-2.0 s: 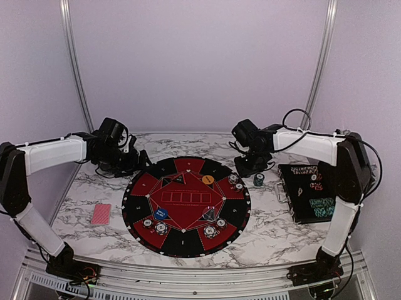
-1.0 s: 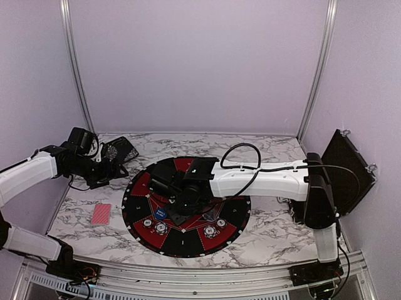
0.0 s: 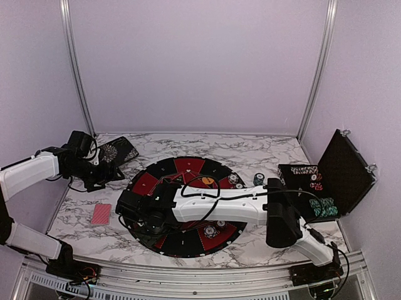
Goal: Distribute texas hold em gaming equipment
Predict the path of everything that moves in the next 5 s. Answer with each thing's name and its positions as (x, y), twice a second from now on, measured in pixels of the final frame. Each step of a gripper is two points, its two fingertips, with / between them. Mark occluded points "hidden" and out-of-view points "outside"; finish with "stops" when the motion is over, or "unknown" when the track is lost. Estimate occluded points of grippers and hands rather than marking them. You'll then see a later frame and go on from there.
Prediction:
left gripper: (122, 179)/(125, 176) (122, 179)/(125, 176) (123, 179)/(126, 176) (123, 179)/(126, 176) (123, 179)/(126, 176) (123, 179)/(126, 176) (124, 178)/(127, 175) (129, 174)/(131, 171) (140, 164)/(143, 161) (144, 163)/(146, 160) (147, 162)/(149, 159)
right gripper: (147, 244)/(149, 235) (146, 246)/(148, 236) (145, 247)/(149, 236) (145, 247)/(149, 236) (144, 247)/(149, 236) (142, 247)/(150, 235) (141, 246)/(149, 233) (155, 232)/(161, 220) (195, 197)/(200, 187) (223, 185)/(230, 178) (251, 174)/(260, 169)

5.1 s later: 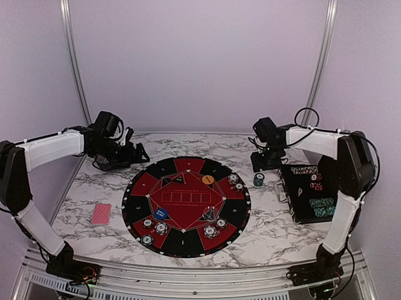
right gripper: (254, 172)/(264, 167) (253, 175)/(264, 171) (253, 179)/(264, 175) (254, 179)/(264, 176) (254, 179)/(264, 176) (254, 179)/(264, 176) (254, 179)/(264, 176) (254, 177)/(263, 173) (245, 173)/(253, 169) (231, 175)/(239, 171) (221, 185)/(230, 181)

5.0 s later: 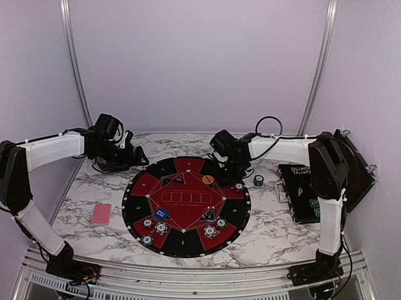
right gripper: (221, 186)/(229, 182) (221, 190)/(230, 186) (221, 192)/(231, 188) (220, 192)/(231, 188) (220, 188)/(231, 184) (227, 180)/(237, 176) (244, 175)/(253, 169) (254, 177)/(261, 170) (257, 178)/(264, 171) (255, 182)/(263, 176) (253, 185)/(263, 179)

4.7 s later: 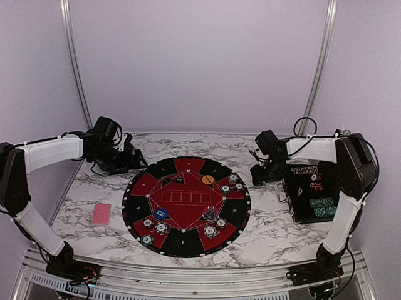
right gripper: (254, 184)/(263, 178) (253, 185)/(263, 179) (253, 185)/(263, 179) (253, 185)/(263, 179) (253, 185)/(263, 179) (253, 185)/(263, 179) (254, 186)/(263, 179) (254, 186)/(263, 179) (255, 185)/(263, 178) (252, 190)/(259, 183) (248, 196)/(254, 189)

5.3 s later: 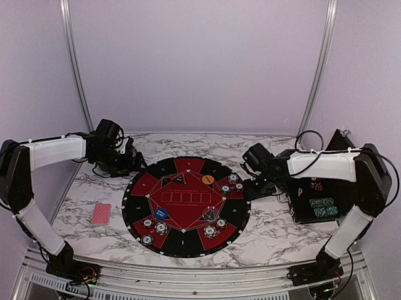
right gripper: (246, 200)/(252, 192) (241, 216)/(246, 207) (236, 229)/(240, 221) (231, 239)/(234, 230) (228, 242)/(231, 232) (225, 244)/(228, 233) (222, 244)/(226, 233) (222, 244)/(226, 233) (221, 247)/(224, 232) (219, 249)/(222, 230) (218, 252)/(221, 228)

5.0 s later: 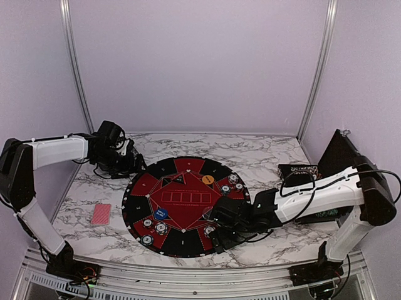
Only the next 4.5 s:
left gripper: (146, 171)/(148, 167) (141, 170)/(144, 166) (133, 172)/(138, 168) (108, 187)/(124, 182) (83, 203)/(111, 196) (84, 210)/(113, 205) (89, 216)/(115, 211) (92, 216)/(113, 212) (96, 215)/(115, 211) (99, 214)/(120, 209)
right gripper: (218, 253)/(221, 227) (222, 221)/(221, 204) (224, 196)/(221, 185) (221, 182)/(218, 173) (217, 170)/(215, 161) (215, 173)/(214, 166) (217, 174)/(216, 167) (216, 175)/(215, 168) stops

